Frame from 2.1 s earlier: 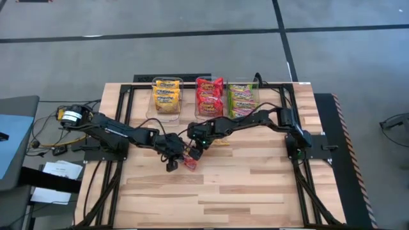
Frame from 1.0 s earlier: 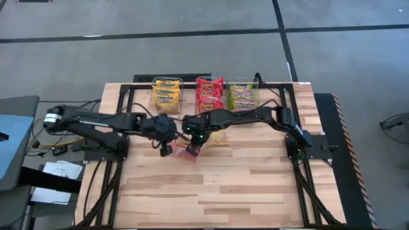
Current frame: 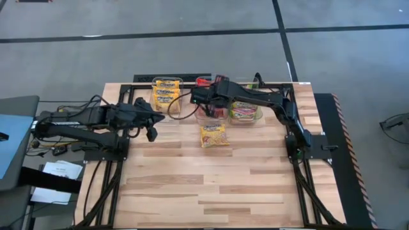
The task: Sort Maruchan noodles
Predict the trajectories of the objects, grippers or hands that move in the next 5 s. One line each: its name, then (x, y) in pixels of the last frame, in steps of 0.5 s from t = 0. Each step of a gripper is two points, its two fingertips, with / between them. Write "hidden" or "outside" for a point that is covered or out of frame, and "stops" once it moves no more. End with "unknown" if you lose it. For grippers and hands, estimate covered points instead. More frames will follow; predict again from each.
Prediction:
robot's left gripper: (165, 116)/(165, 116) (164, 114)/(164, 114) (164, 113)/(164, 113) (163, 112)/(163, 112) (163, 111)/(163, 111) (162, 107)/(162, 107) (155, 105)/(155, 105) (152, 104)/(152, 104) (153, 108)/(153, 108) stops
robot's right gripper: (215, 95)/(215, 95) (220, 97)/(220, 97) (215, 106)/(215, 106) (219, 111)/(220, 108) (222, 109)/(223, 103) (217, 105)/(218, 99) (218, 118)/(220, 112) (222, 151)/(225, 144) (234, 168)/(240, 158) (240, 160)/(244, 151) (253, 152)/(258, 145)

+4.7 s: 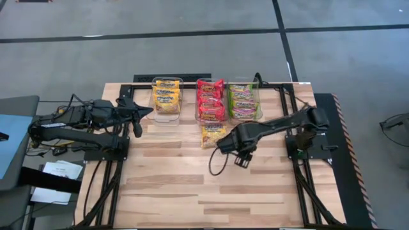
yellow noodle packet: (214, 137) (214, 137) (214, 137) (214, 137) (214, 137) (217, 137) (218, 137) (215, 139) (212, 142) (203, 143) (188, 135)
robot's left gripper: (153, 108)/(153, 108) (153, 108)/(153, 108) (153, 108)/(153, 108) (153, 108)/(153, 108) (153, 108)/(153, 108) (153, 108)/(153, 108) (153, 108)/(153, 108) (153, 108)/(153, 108) (153, 108)/(153, 108) (153, 107)/(154, 110) (149, 101)/(154, 106)
robot's right gripper: (247, 155)/(250, 146) (245, 153)/(251, 147) (225, 154)/(229, 148) (210, 148)/(217, 143) (212, 143)/(221, 141) (212, 137)/(221, 135) (214, 138)/(223, 137) (216, 140)/(221, 139) (215, 142)/(215, 142) (205, 143)/(205, 143) (193, 137)/(193, 137)

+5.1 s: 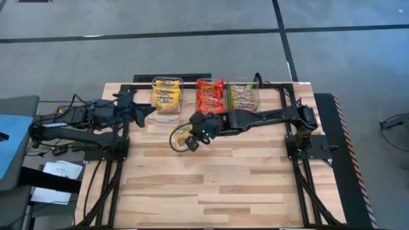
yellow noodle packet: (185, 133) (181, 119) (181, 118) (180, 119) (180, 120) (181, 121) (178, 116) (172, 107) (163, 97) (166, 98) (166, 101)
robot's left gripper: (151, 103)/(156, 107) (162, 109)/(166, 112) (170, 110)/(173, 112) (178, 115)/(181, 117) (181, 118)/(183, 119) (182, 117)/(182, 118) (179, 115)/(180, 115) (167, 106)/(167, 106) (155, 93)/(155, 93) (159, 105)/(159, 105) (161, 111)/(161, 111)
robot's right gripper: (190, 133)/(190, 133) (186, 119)/(186, 119) (186, 118)/(186, 118) (186, 118)/(186, 118) (187, 120)/(187, 120) (188, 121)/(189, 119) (189, 113)/(192, 108) (198, 106)/(200, 100) (199, 104)/(201, 99) (199, 104)/(201, 99) (198, 108)/(200, 102)

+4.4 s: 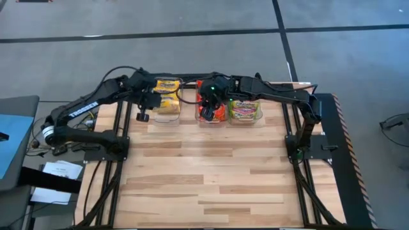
yellow noodle packet: (166, 98) (166, 100) (166, 103) (167, 105) (166, 107) stops
robot's left gripper: (158, 103)/(158, 103) (161, 110)/(161, 110) (163, 110)/(163, 110) (165, 102)/(165, 102) (166, 99)/(165, 102) (163, 97)/(163, 101) (167, 95)/(168, 99) (168, 103)/(169, 106) (161, 120)/(161, 122) (159, 130)/(159, 132) (159, 134)/(159, 136)
robot's right gripper: (199, 104)/(201, 99) (198, 107)/(200, 101) (197, 110)/(199, 104) (197, 111)/(199, 105) (197, 111)/(199, 105) (197, 111)/(199, 105) (197, 111)/(200, 105) (200, 113)/(202, 107) (201, 108)/(202, 103) (198, 104)/(200, 99) (209, 105)/(210, 100)

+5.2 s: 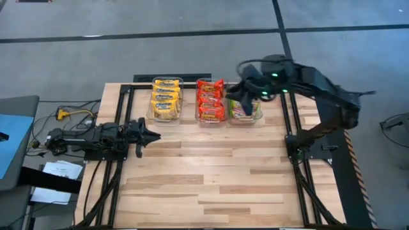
robot's right gripper: (222, 99)/(223, 93) (244, 103)/(245, 97) (247, 121)/(247, 115) (251, 129)/(251, 124) (257, 129)/(257, 124) stops

